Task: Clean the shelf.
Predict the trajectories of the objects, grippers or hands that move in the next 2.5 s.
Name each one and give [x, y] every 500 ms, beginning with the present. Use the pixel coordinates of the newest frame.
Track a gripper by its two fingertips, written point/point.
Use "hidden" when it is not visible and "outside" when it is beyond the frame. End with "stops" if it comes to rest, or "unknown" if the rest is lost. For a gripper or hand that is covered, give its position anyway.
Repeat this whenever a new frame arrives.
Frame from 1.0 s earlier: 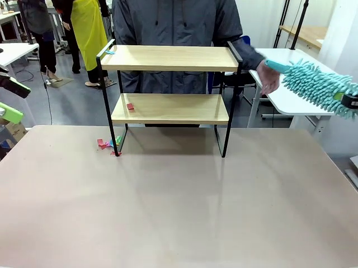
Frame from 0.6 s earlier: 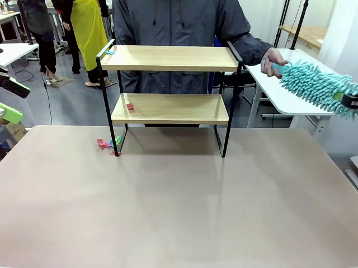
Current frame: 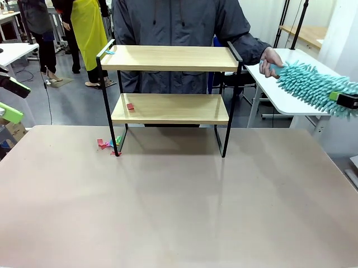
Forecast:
turquoise microfiber duster: [317, 87] [315, 86] [317, 85] [320, 83] [323, 80] [257, 100]
robot's right gripper: [345, 96]/[332, 95] outside/[351, 68] outside outside outside outside

